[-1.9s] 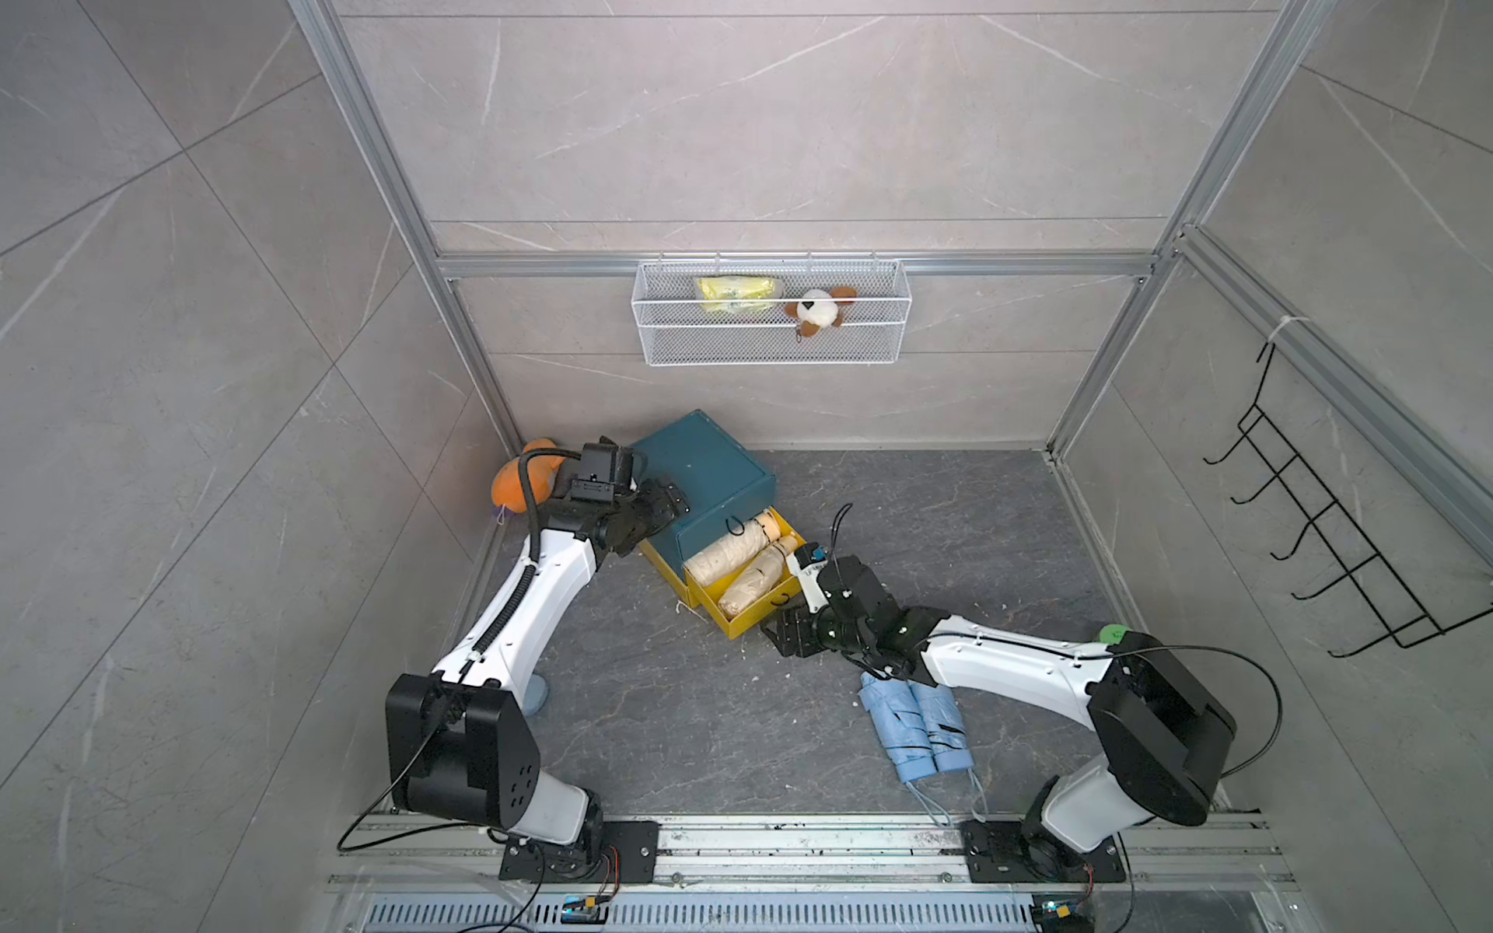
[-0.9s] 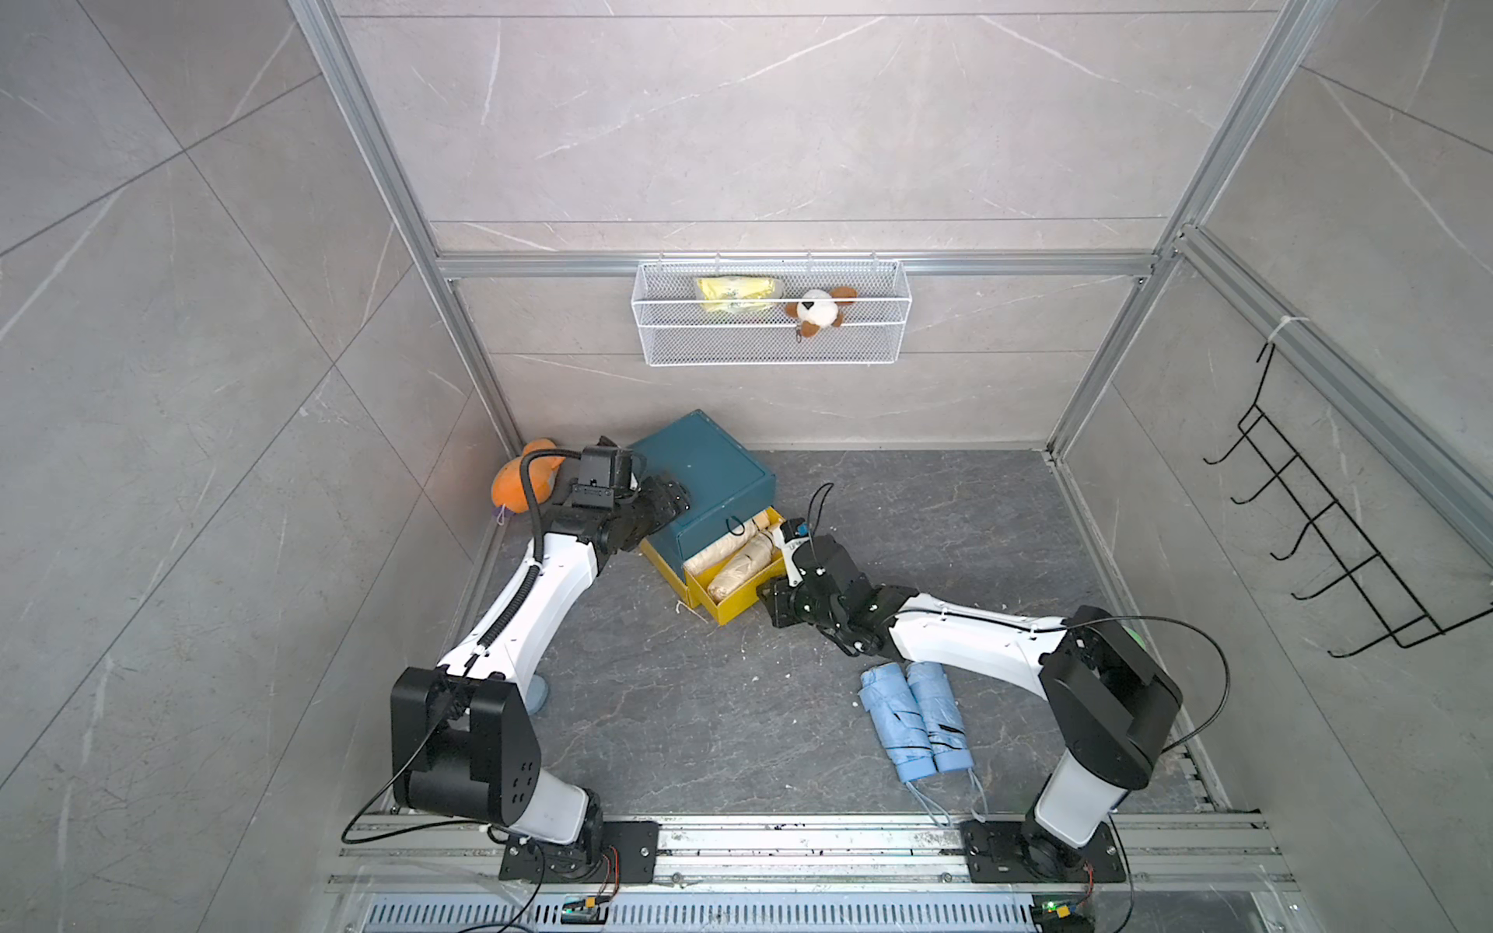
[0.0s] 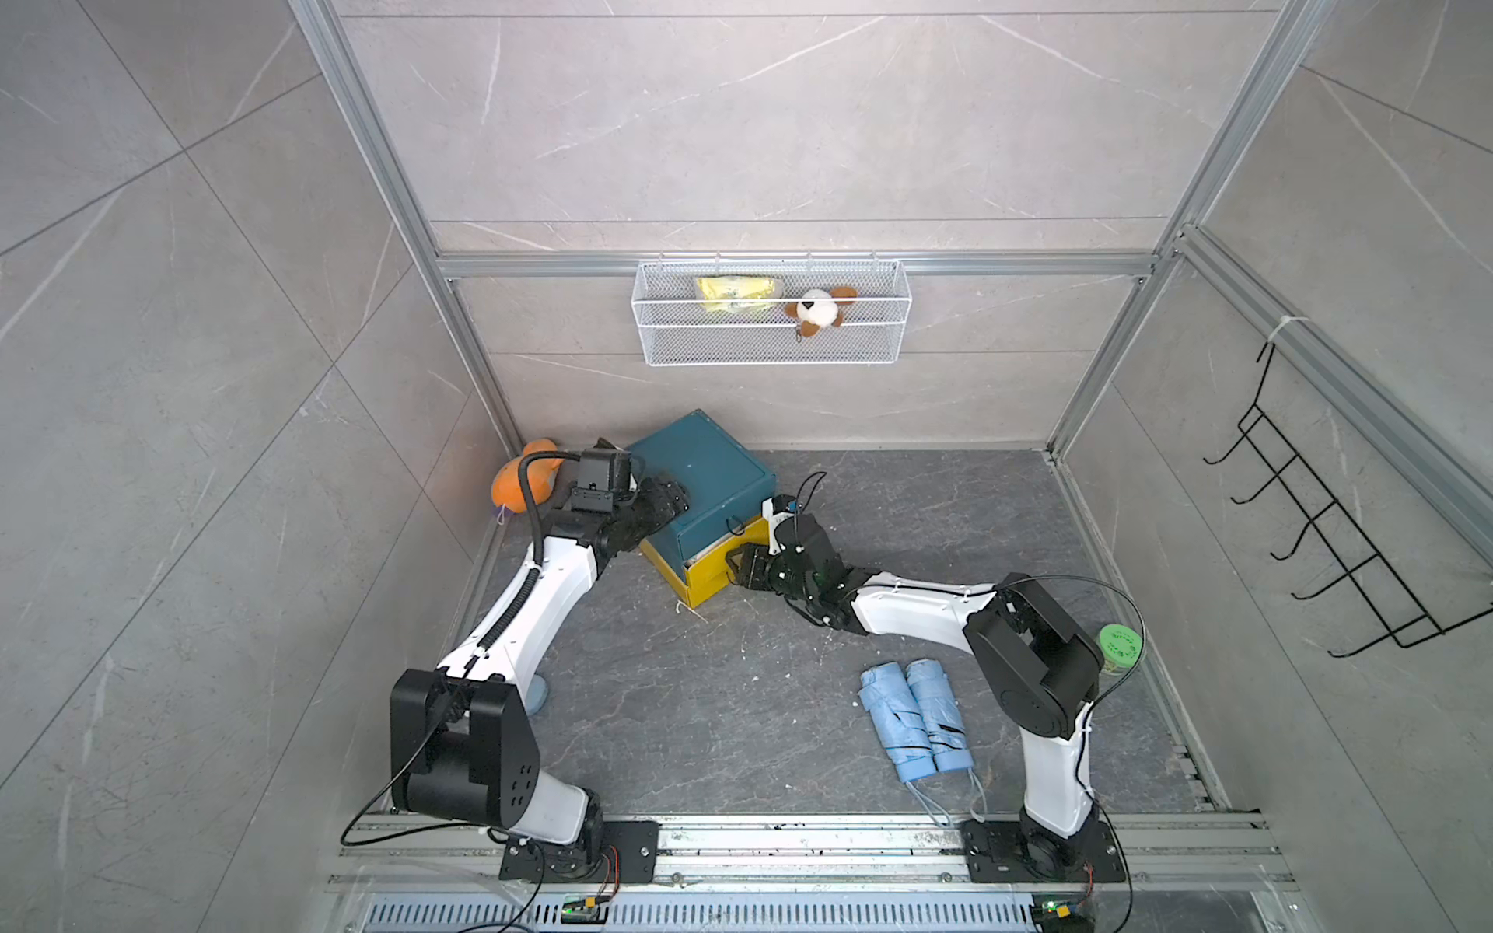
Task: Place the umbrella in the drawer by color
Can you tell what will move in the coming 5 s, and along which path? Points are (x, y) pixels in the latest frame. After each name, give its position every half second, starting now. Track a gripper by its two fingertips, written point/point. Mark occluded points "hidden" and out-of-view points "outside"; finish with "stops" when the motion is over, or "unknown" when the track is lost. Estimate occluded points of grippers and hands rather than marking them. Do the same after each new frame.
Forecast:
yellow bottom drawer: (702, 550) (702, 550) (702, 550) (702, 550) (702, 550) (702, 550) (702, 550) (706, 554) (733, 579) (749, 596) (751, 599)
robot's right gripper: (727, 555)/(748, 558) (725, 558)/(754, 562) (754, 566)/(793, 563) (743, 592)/(778, 590) (732, 576)/(757, 580) (729, 577)/(748, 582) (730, 574)/(738, 577) (738, 579)/(739, 580) (767, 606)/(769, 606) (784, 627)/(785, 628) (782, 629)/(792, 631)

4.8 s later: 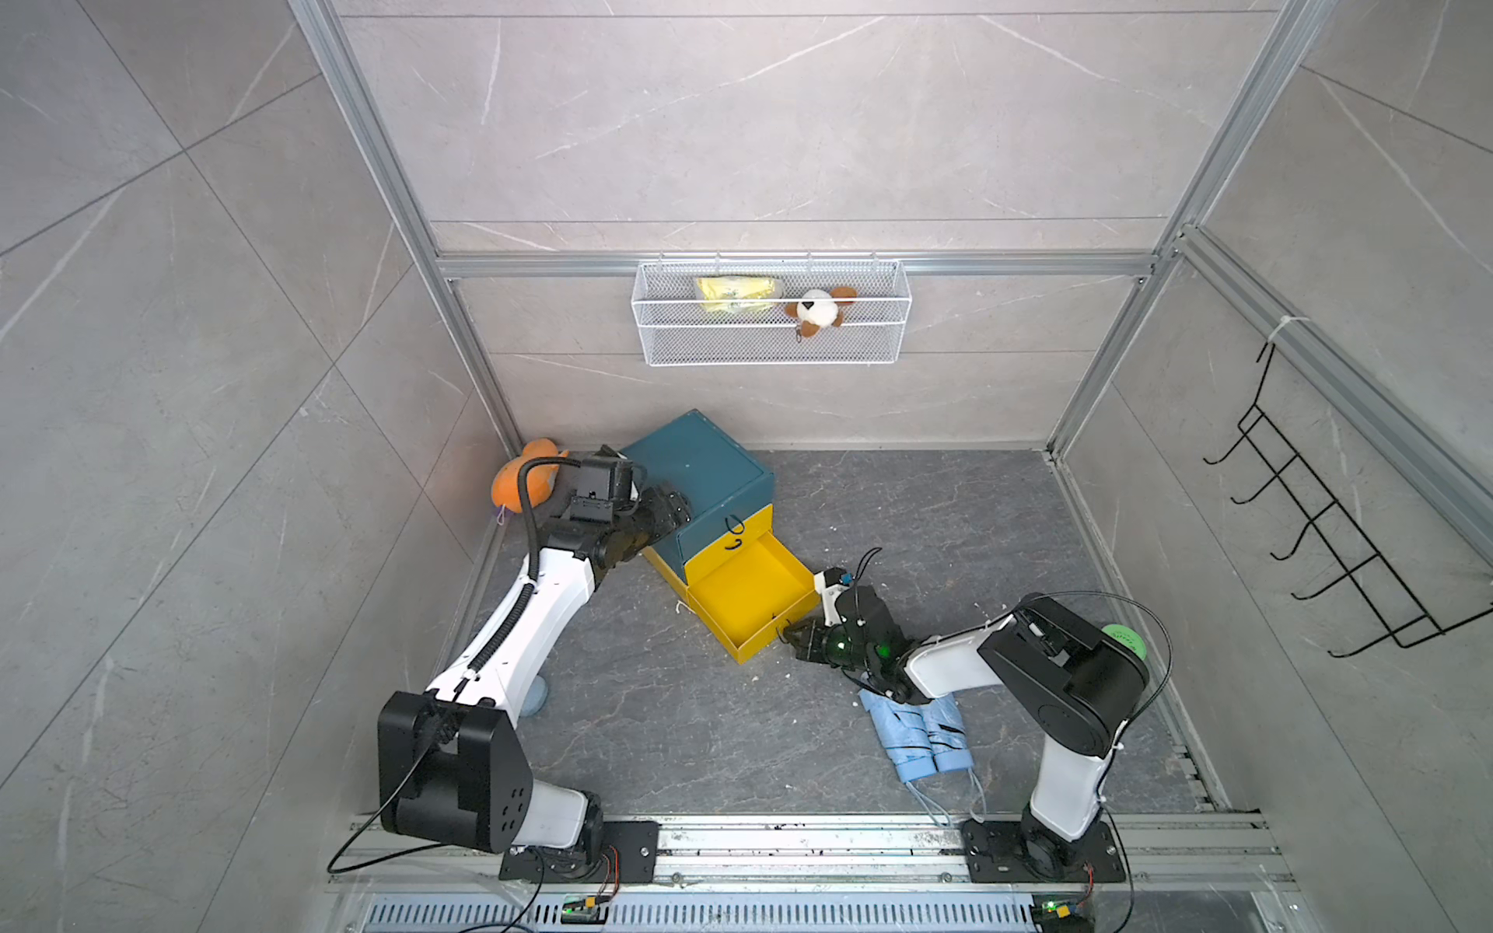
light blue folded umbrella: (898, 721) (898, 721) (898, 721) (898, 721) (898, 721) (883, 712) (865, 696) (840, 656) (827, 634) (801, 612) (795, 606)
robot's left gripper: (647, 528)/(686, 503) (640, 535)/(681, 509) (678, 534)/(727, 519) (749, 635)/(799, 641) (763, 644)/(813, 653) (758, 648)/(809, 656) (744, 640)/(797, 648) (749, 640)/(803, 650) (771, 642)/(822, 649) (797, 626)/(844, 633) (798, 619)/(821, 622)
robot's right gripper: (785, 633)/(786, 633) (784, 613)/(809, 615) (820, 603)/(858, 599) (856, 669)/(901, 662) (863, 695)/(909, 688) (862, 701)/(893, 696) (831, 668)/(859, 664) (807, 630)/(834, 625) (797, 607)/(824, 605) (776, 577)/(798, 580) (773, 570)/(792, 575)

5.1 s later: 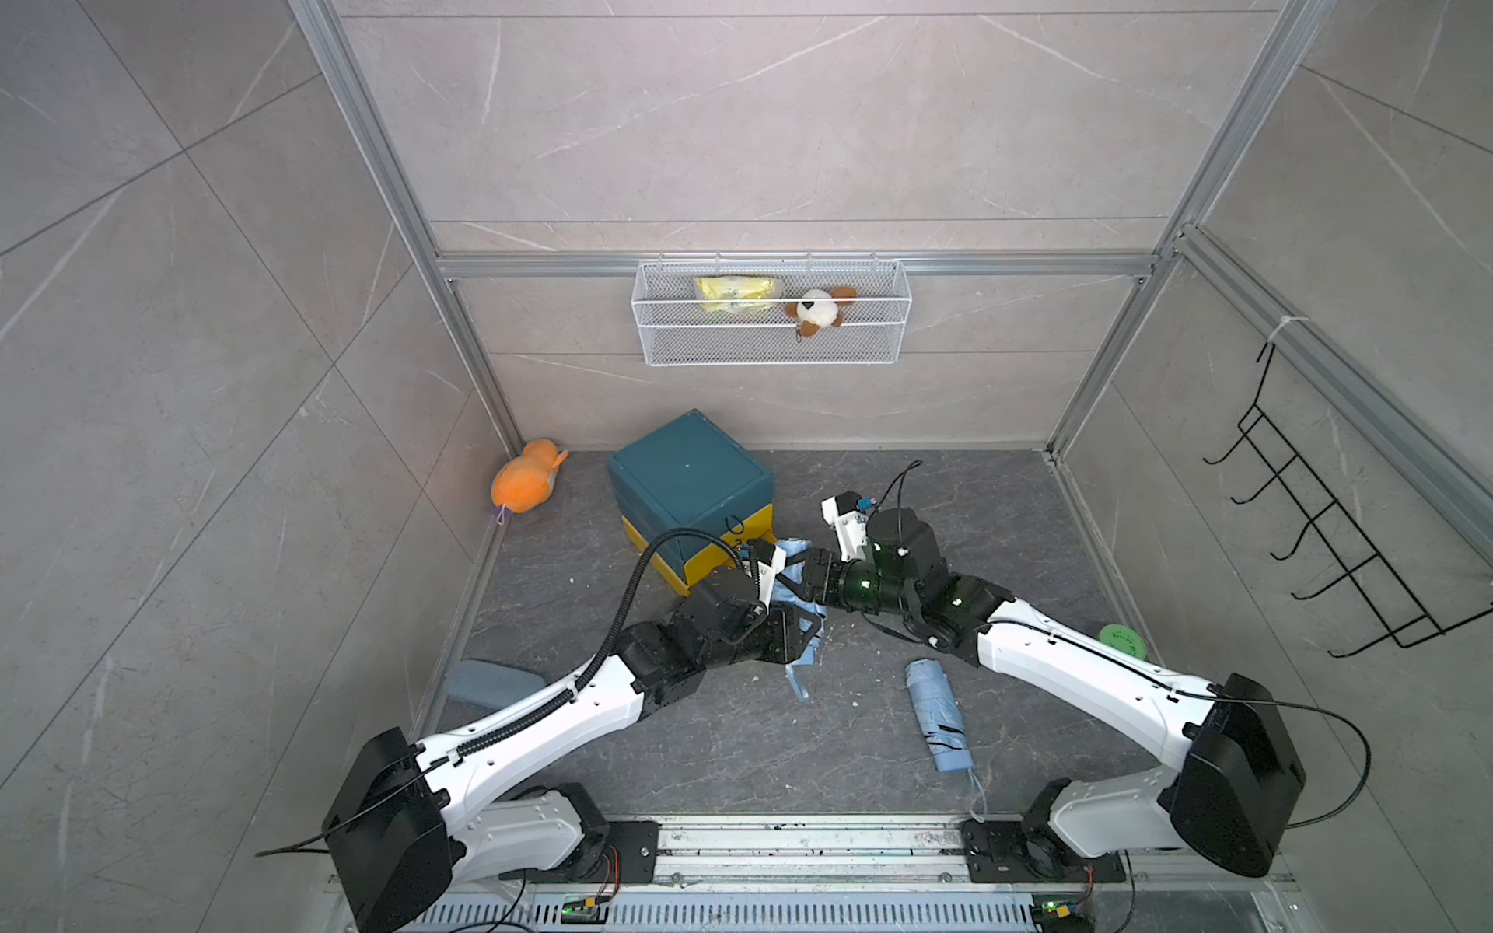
light blue folded umbrella: (795, 604) (776, 592) (796, 592) (814, 600) (820, 603) (822, 605) (825, 606) (815, 600) (782, 586) (760, 580) (758, 585)
robot's left gripper: (797, 617)/(817, 619) (770, 610)/(785, 610) (800, 613)/(813, 614) (817, 623)/(829, 624) (822, 627)/(833, 627) (817, 626)/(835, 627) (789, 607)/(818, 610) (725, 588)/(763, 589) (699, 621)/(740, 619) (698, 635)/(738, 631) (698, 637)/(739, 633)
robot's right gripper: (773, 569)/(794, 574) (829, 535)/(857, 542) (832, 560)/(855, 562) (822, 568)/(843, 572) (814, 565)/(827, 570) (817, 567)/(825, 570) (820, 568)/(827, 571) (818, 557)/(828, 560) (769, 560)/(780, 563) stops

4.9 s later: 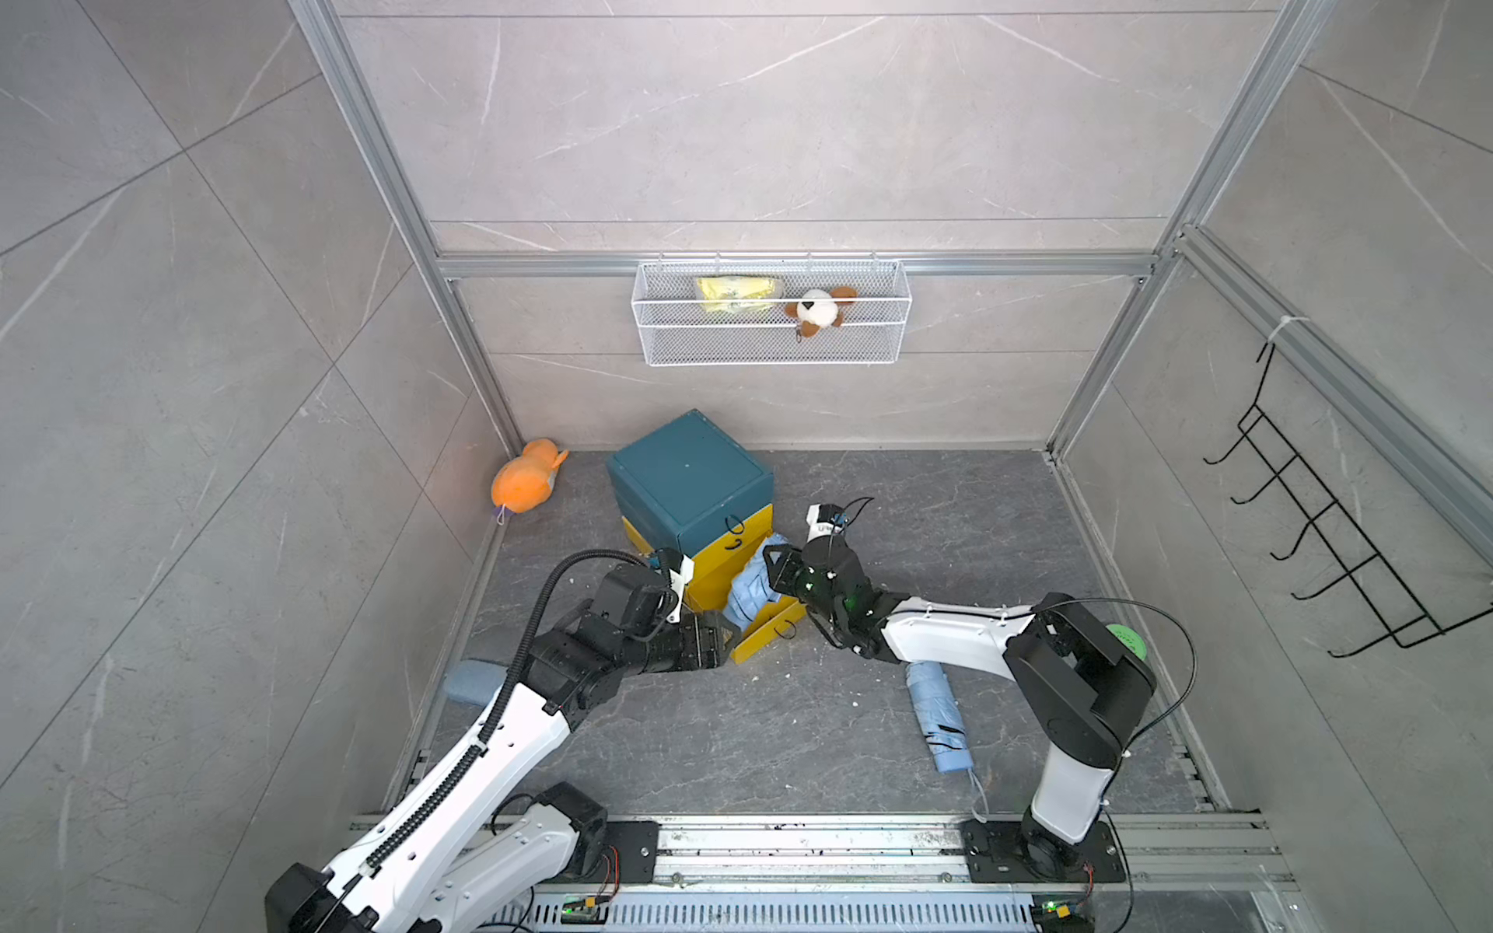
light blue folded umbrella: (938, 714) (938, 714) (938, 714) (938, 714) (938, 714) (938, 714) (938, 714) (936, 715) (929, 718) (910, 716) (856, 661)
robot's left gripper: (698, 637)/(739, 633) (698, 638)/(739, 634) (701, 635)/(741, 630) (699, 630)/(741, 624) (698, 614)/(742, 606) (743, 617)/(786, 615) (778, 626)/(821, 628) (779, 630)/(821, 631) (776, 633)/(819, 635) (773, 631)/(816, 634) (772, 648)/(812, 650)
robot's right gripper: (766, 549)/(778, 554) (755, 567)/(768, 571) (767, 560)/(798, 569) (782, 548)/(818, 556) (811, 565)/(853, 570) (856, 626)/(905, 627) (889, 673)/(941, 677) (895, 679)/(949, 683) (895, 683)/(931, 686) (887, 676)/(909, 678) (820, 600)/(840, 603)

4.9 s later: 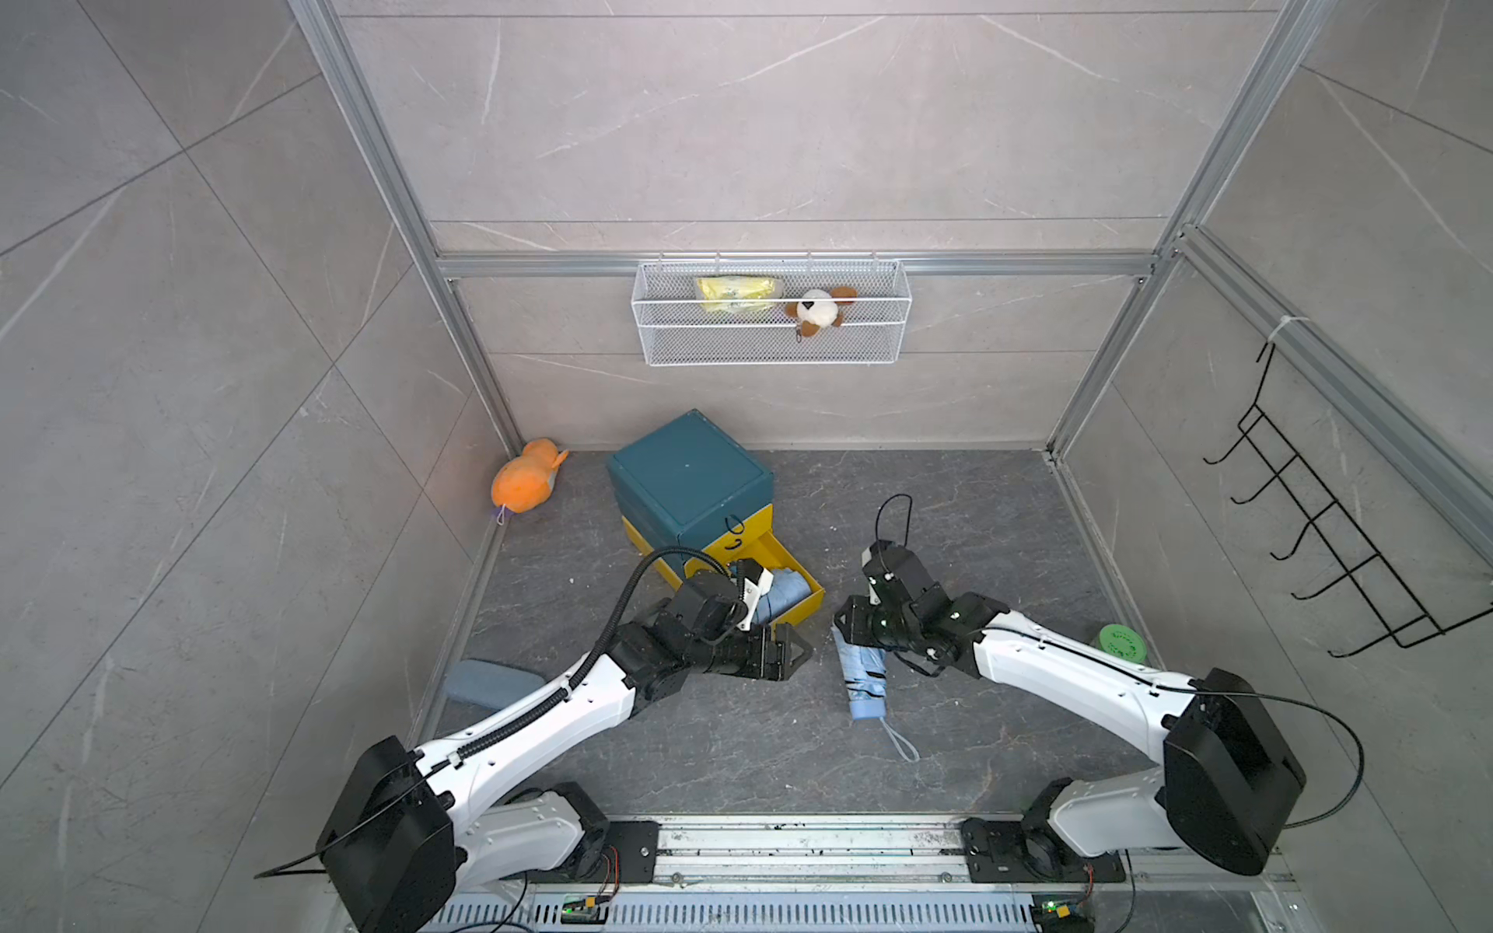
light blue folded umbrella: (861, 665) (843, 652) (825, 638) (807, 625) (806, 629) (816, 632) (821, 634) (824, 638) (819, 635) (796, 610) (764, 587)
robot's left gripper: (769, 647)/(810, 650) (787, 636)/(828, 640) (794, 630)/(829, 632) (806, 628)/(821, 628) (810, 635)/(824, 638) (820, 639)/(833, 642) (823, 643)/(836, 646) (826, 644)/(838, 648) (809, 632)/(835, 638) (727, 599)/(767, 600) (717, 616)/(758, 617)
robot's right gripper: (837, 619)/(858, 622) (796, 579)/(814, 583) (789, 578)/(807, 582) (782, 570)/(812, 578) (824, 544)/(853, 553) (820, 577)/(842, 576) (813, 585)/(834, 584) (809, 588)/(819, 588) (807, 590)/(816, 592) (792, 562)/(804, 566) (767, 545)/(781, 552)

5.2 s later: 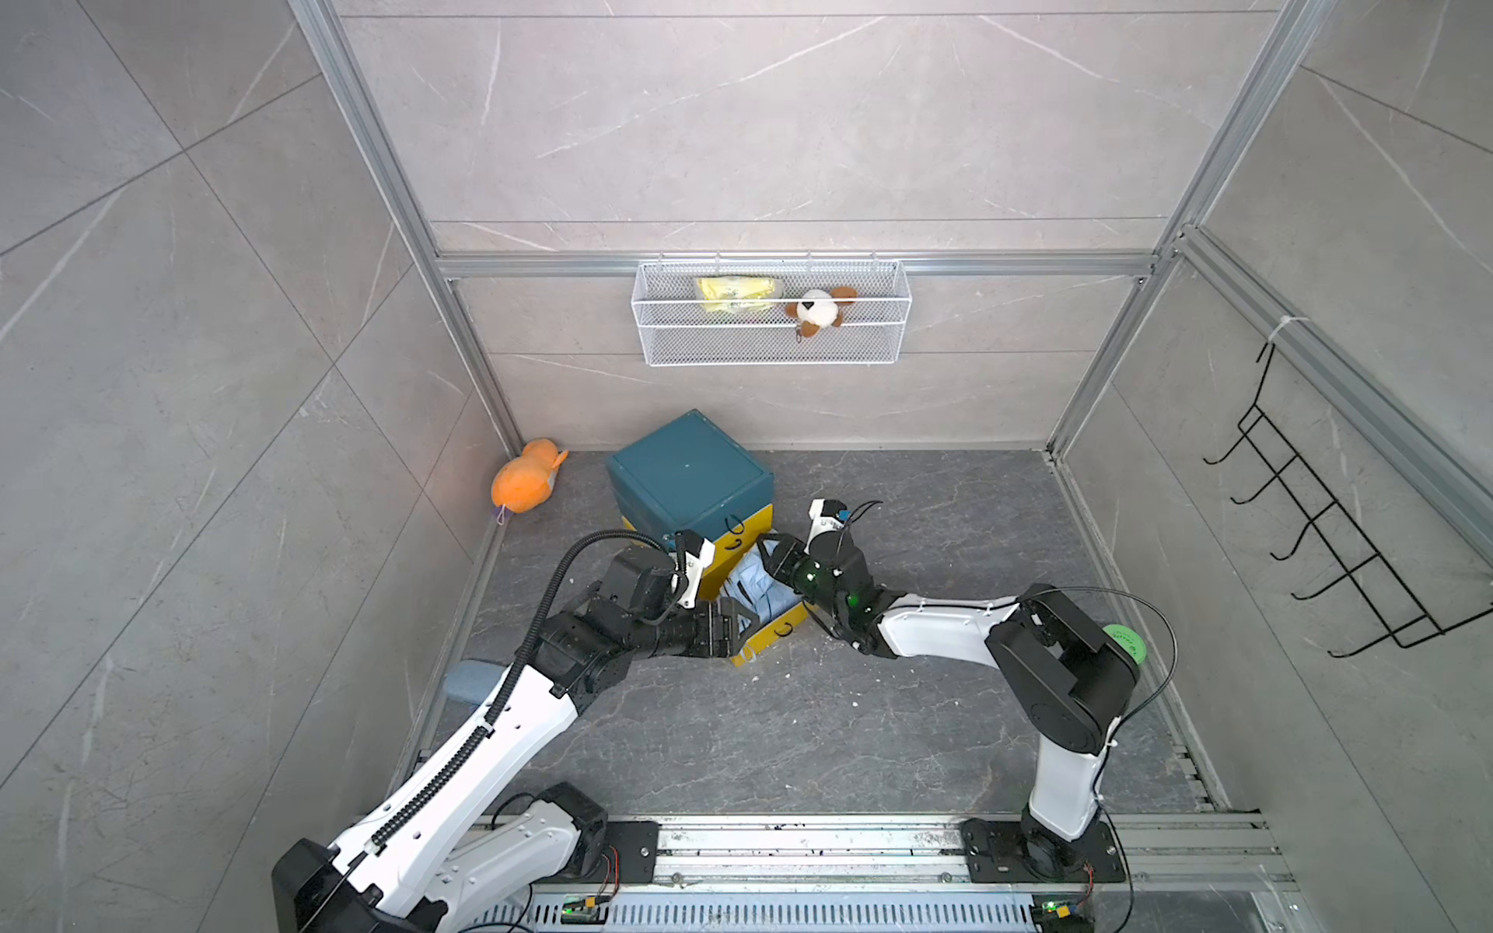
yellow bottom drawer: (751, 599) (751, 599) (751, 599) (751, 599) (751, 599) (751, 599) (749, 598) (743, 593) (723, 572) (707, 553) (702, 546)
light blue folded umbrella: (761, 606) (761, 606) (761, 606) (761, 606) (761, 606) (761, 606) (758, 605) (753, 600) (739, 578) (730, 564) hidden
robot's left gripper: (716, 620)/(757, 621) (714, 627)/(755, 628) (712, 628)/(754, 629) (687, 588)/(733, 581) (640, 542)/(687, 520) (626, 526)/(669, 498) (642, 506)/(671, 485) stops
robot's right gripper: (759, 537)/(772, 544) (753, 541)/(766, 549) (757, 530)/(790, 546) (786, 531)/(825, 541) (783, 588)/(824, 585) (782, 643)/(822, 633) (772, 652)/(805, 646) (764, 632)/(782, 629) (752, 598)/(768, 597) (733, 571)/(751, 575) (729, 563)/(751, 570)

